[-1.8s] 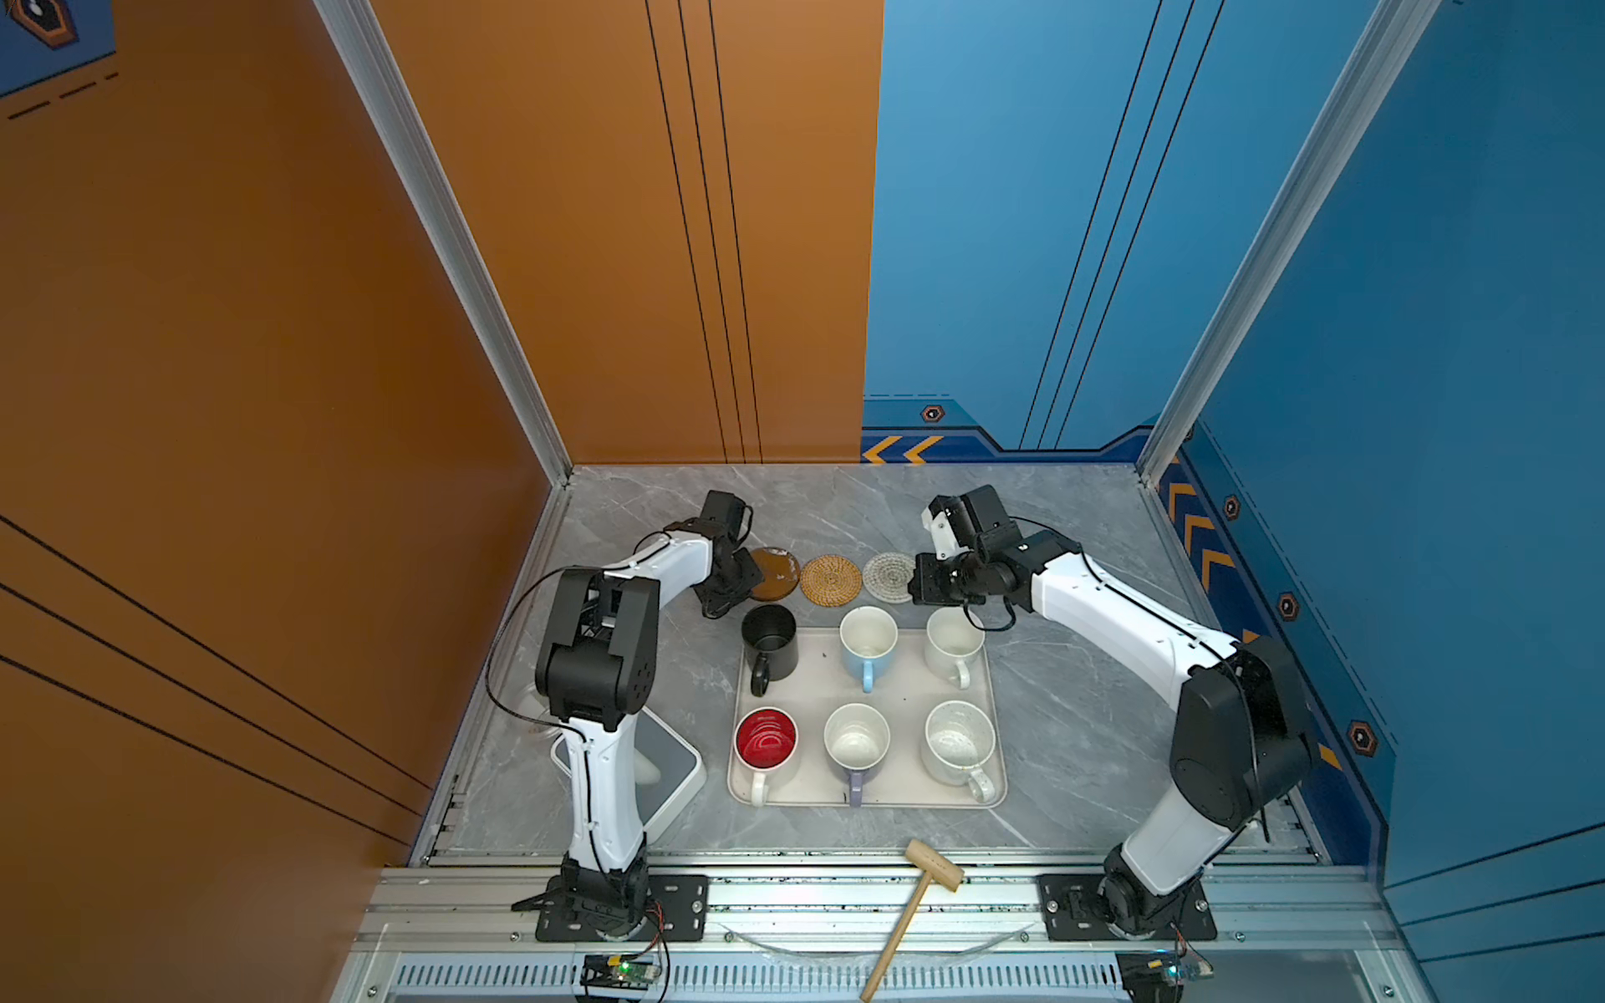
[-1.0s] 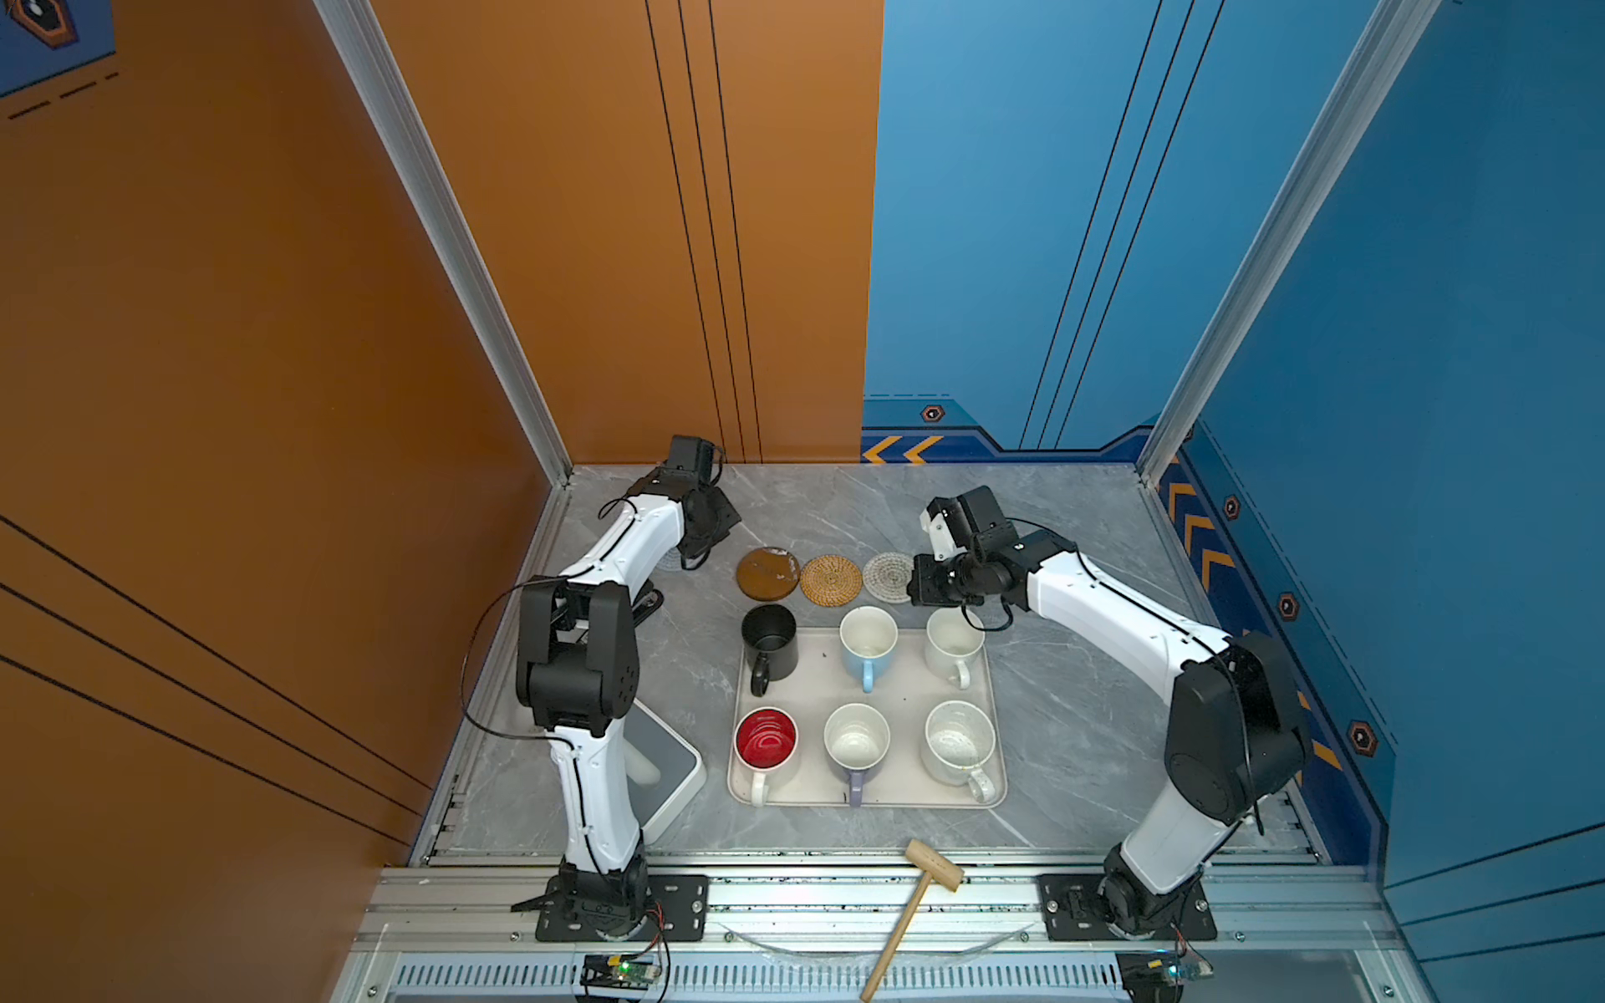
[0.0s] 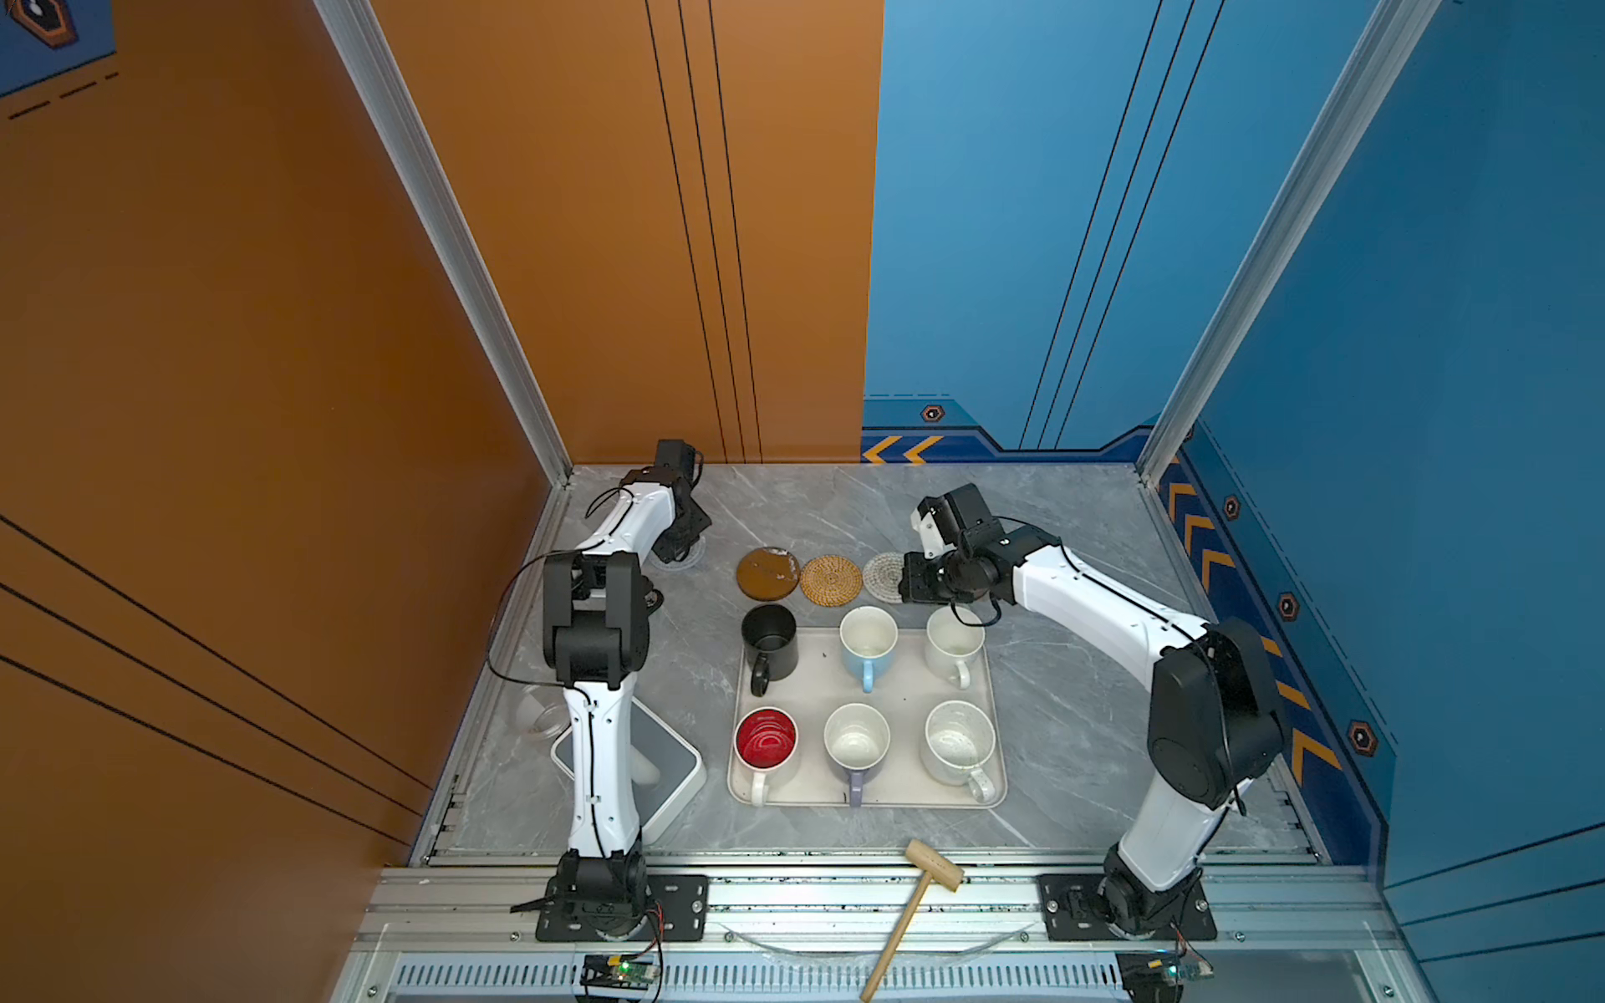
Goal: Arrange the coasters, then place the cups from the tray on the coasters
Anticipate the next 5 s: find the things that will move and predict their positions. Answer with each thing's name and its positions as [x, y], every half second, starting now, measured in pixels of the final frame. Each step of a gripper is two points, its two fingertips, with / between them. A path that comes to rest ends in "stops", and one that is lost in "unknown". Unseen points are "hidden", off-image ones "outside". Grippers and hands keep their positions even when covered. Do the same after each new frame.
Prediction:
robot's left gripper: [681, 543]/[681, 543] [679, 553]/[680, 552] [692, 558]/[692, 557] [704, 570]/[704, 570] [709, 582]/[709, 582] [710, 586]/[710, 586] [713, 590]/[713, 589] [712, 571]/[713, 571] [736, 531]/[749, 525] [782, 535]/[818, 529] [813, 562]/[849, 562]
robot's right gripper: [902, 589]/[903, 589] [900, 589]/[901, 589] [898, 590]/[899, 590] [899, 595]/[900, 595] [900, 596]/[900, 596] [901, 593]/[901, 593] [903, 594]/[904, 594] [908, 584]/[909, 584] [959, 612]/[988, 610] [978, 684]/[1017, 682] [961, 679]/[992, 678]

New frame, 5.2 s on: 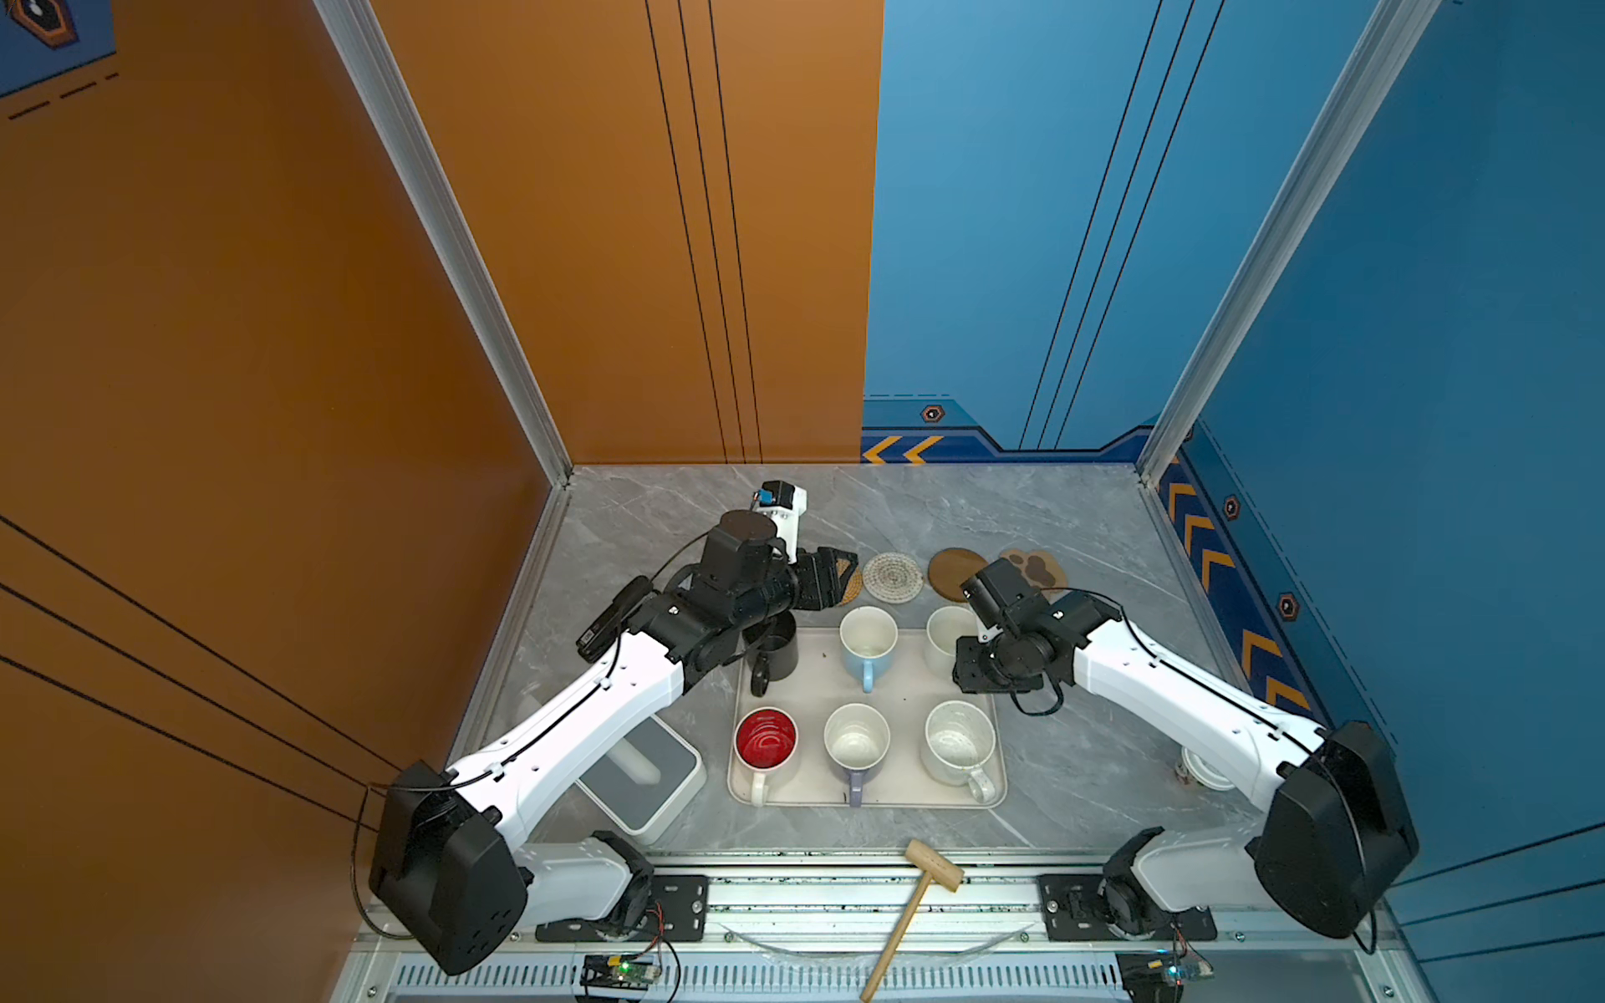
white mug: [953, 644] [953, 644] [954, 643] [958, 635] [972, 621] [1015, 578] [1043, 553] stops
robot's right gripper: [957, 677]/[985, 677] [954, 675]/[976, 676] [957, 670]/[972, 670] [960, 667]/[965, 667] [972, 656]/[977, 656] [1016, 614]/[1021, 615] [1051, 579]/[1056, 580] stops

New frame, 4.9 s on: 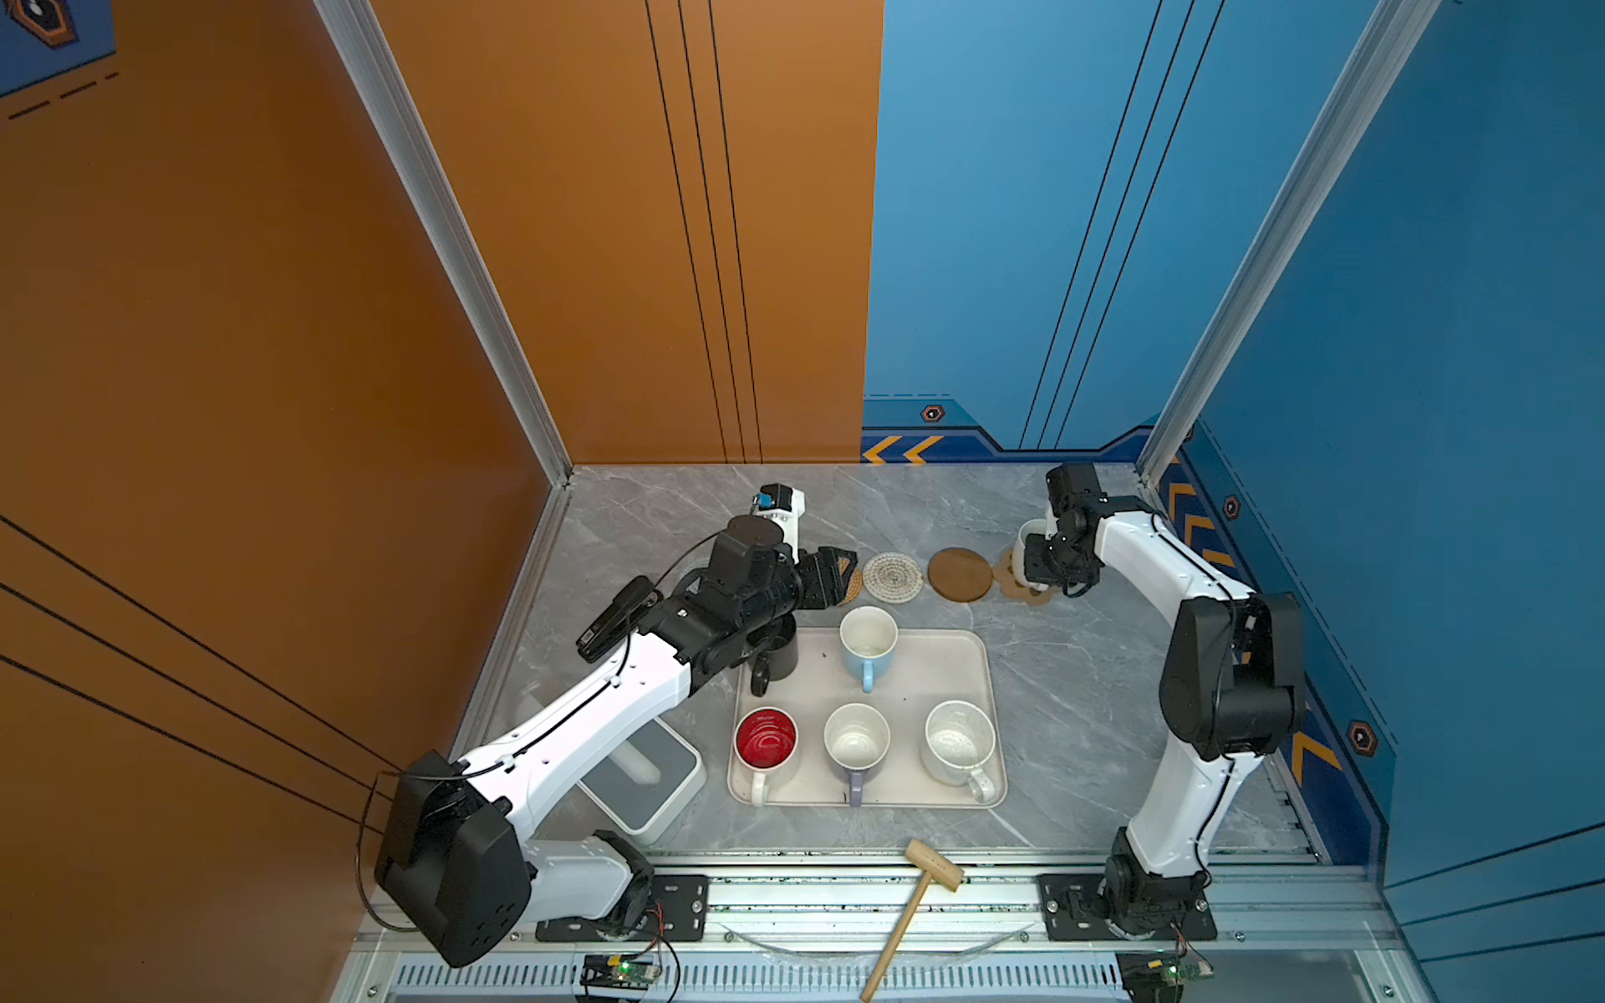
robot's left gripper: [821, 560]/[857, 559] [820, 561]/[856, 560] [818, 563]/[855, 561] [765, 597]/[807, 599] [711, 664]/[760, 669] [720, 688]/[767, 692] [738, 677]/[777, 677] [740, 671]/[776, 670] [745, 668]/[775, 666] stops
robot's right gripper: [1041, 575]/[1046, 576] [1035, 570]/[1050, 572] [1032, 574]/[1057, 578] [1033, 559]/[1070, 566] [992, 557]/[1032, 559] [979, 575]/[1020, 577] stops

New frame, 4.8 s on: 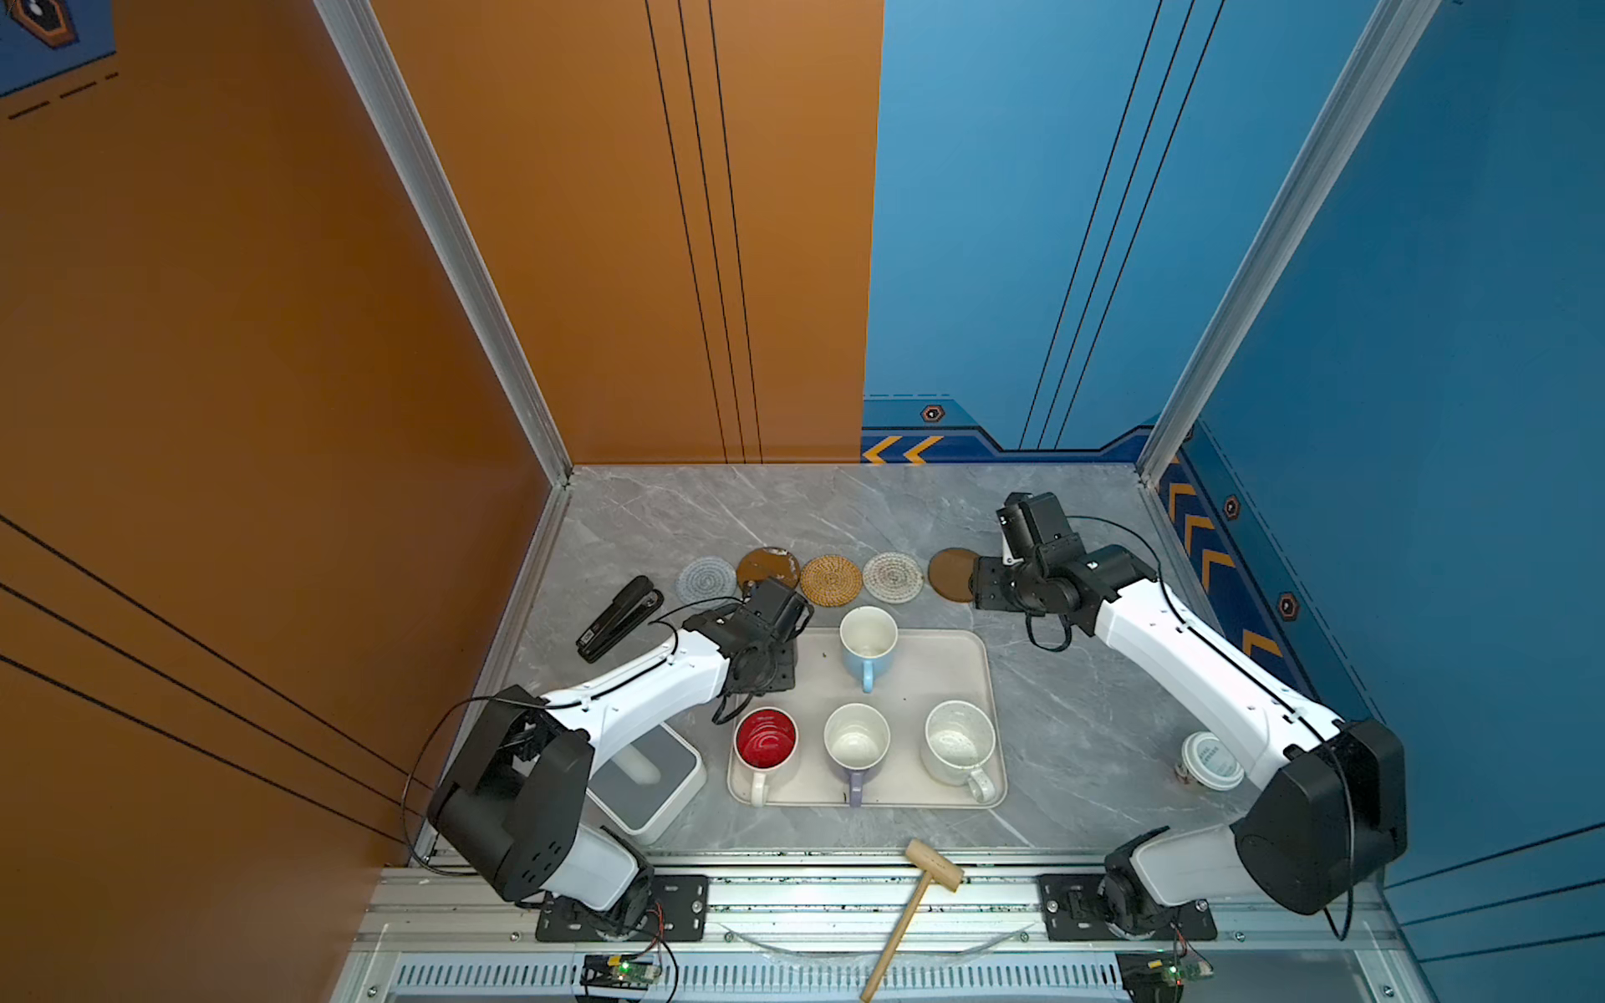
robot's left gripper: [754, 671]/[776, 670] [760, 673]/[772, 672] [762, 672]/[772, 672] [756, 654]/[767, 654] [732, 607]/[742, 606] [704, 594]/[714, 592] [705, 588]/[714, 586] [705, 587]/[714, 585] [703, 587]/[712, 584] stops

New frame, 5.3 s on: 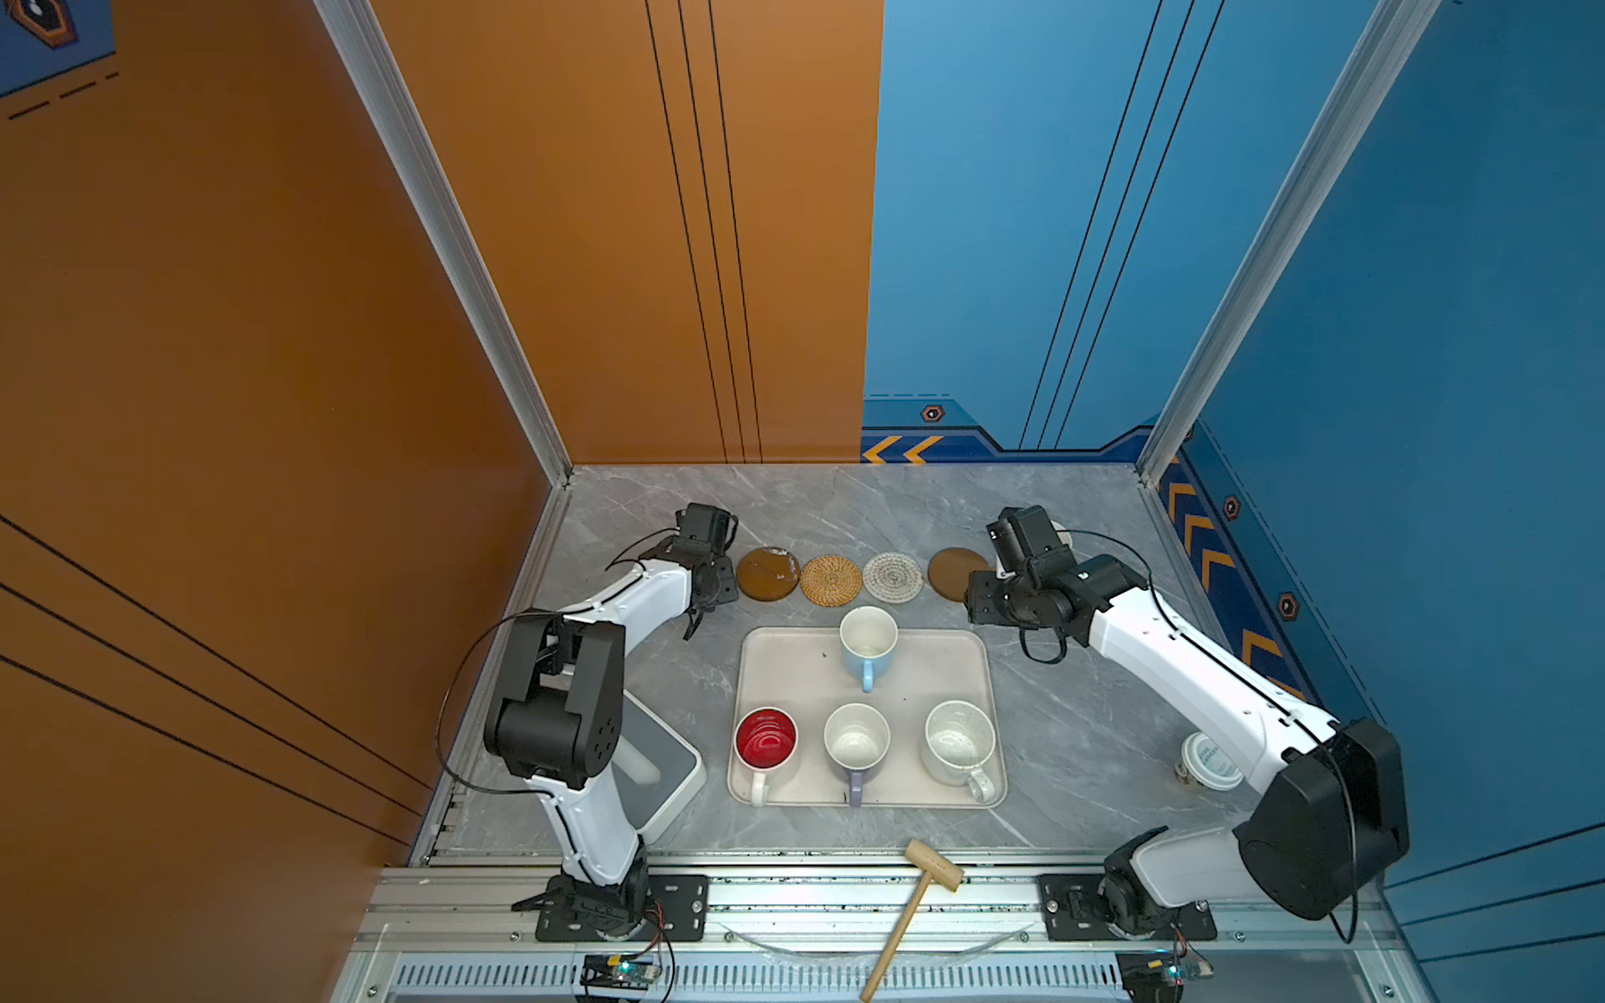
robot's left gripper: [688, 592]/[722, 584] [675, 569]/[713, 559] [663, 564]/[710, 552] [672, 573]/[720, 562] [671, 575]/[720, 566] stops
robot's right gripper: [969, 599]/[1006, 602] [961, 603]/[999, 604] [914, 631]/[955, 624] [870, 665]/[911, 654] [859, 679]/[895, 671] [851, 681]/[885, 674] [854, 681]/[884, 675] [858, 678]/[883, 673] stops

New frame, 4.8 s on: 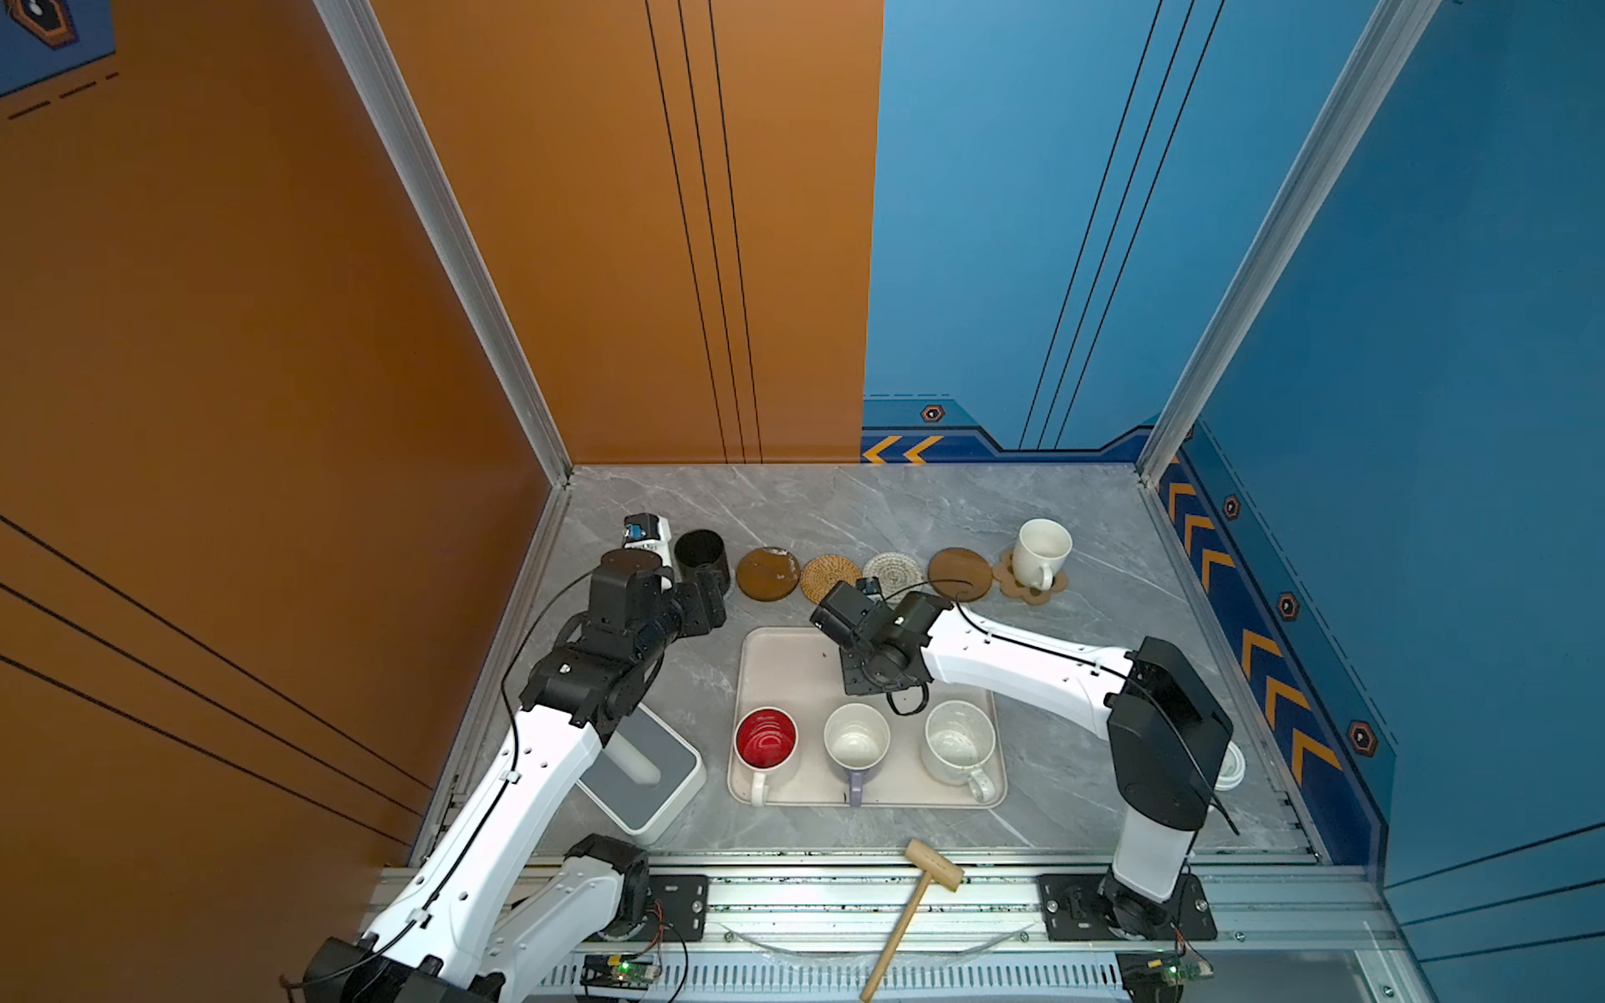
robot's right gripper: [865, 674]/[881, 672] [870, 673]/[877, 672] [871, 672]/[877, 672] [876, 665]/[882, 664] [898, 640]/[904, 639] [942, 597]/[948, 597] [974, 579]/[980, 579] stops

